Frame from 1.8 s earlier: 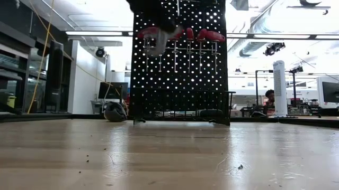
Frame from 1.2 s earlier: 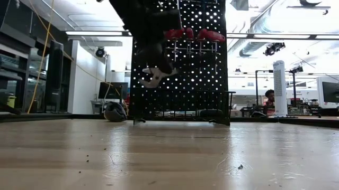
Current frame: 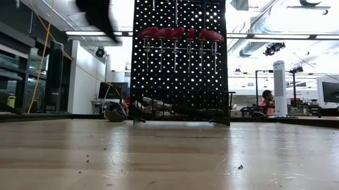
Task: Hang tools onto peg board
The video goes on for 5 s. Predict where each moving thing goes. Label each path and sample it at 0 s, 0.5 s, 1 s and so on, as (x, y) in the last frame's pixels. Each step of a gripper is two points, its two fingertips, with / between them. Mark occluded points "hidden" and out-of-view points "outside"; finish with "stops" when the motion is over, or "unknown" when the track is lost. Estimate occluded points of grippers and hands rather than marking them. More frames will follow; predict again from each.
black-handled metal pliers: (176, 109) (176, 109) (176, 109) (176, 109) (176, 109) (185, 110) (185, 110) (185, 110) (185, 110) (185, 110) (182, 110)
gray and yellow electric screwdriver: (115, 112) (115, 112) (115, 112) (115, 112) (109, 114) (109, 115) (77, 109) (64, 72) (132, 54) (173, 52) (172, 79)
left gripper: (118, 42)/(109, 36) (99, 74)/(93, 70) (102, 92)/(106, 89) (110, 105)/(126, 105) (101, 115)/(118, 112) (100, 116)/(116, 113) (83, 116)/(85, 109) (73, 77)/(71, 70) (137, 62)/(135, 56) (177, 62)/(174, 57) (174, 75)/(169, 69)

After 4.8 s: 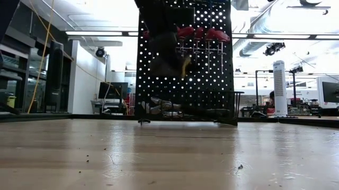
gray and yellow electric screwdriver: (172, 66) (171, 98) stops
black-framed safety glasses: hidden hidden hidden hidden hidden hidden hidden (169, 30) (213, 55) (213, 80) (213, 88)
left gripper: (179, 74)/(175, 69) (166, 75)/(160, 71) (135, 55)/(131, 52) outside outside outside outside (177, 23)/(172, 23) (219, 50)/(215, 50) (217, 79)/(213, 78) (217, 55)/(211, 53)

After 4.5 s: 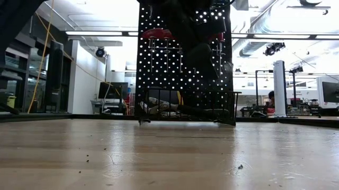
black-framed safety glasses: (213, 80) (213, 88) (213, 97) stops
left gripper: (217, 79)/(213, 78) (217, 55)/(211, 53) (217, 30)/(209, 29) (161, 34)/(157, 35) (113, 42)/(113, 45) (107, 51)/(106, 54) (107, 51)/(106, 55) (107, 52)/(106, 55) (102, 47)/(101, 50) (92, 39)/(92, 43) (88, 40)/(88, 44)
right gripper: outside outside outside outside outside outside outside (250, 42)/(250, 45) (259, 67)/(260, 69) (265, 75)/(266, 78) (267, 50)/(267, 54)

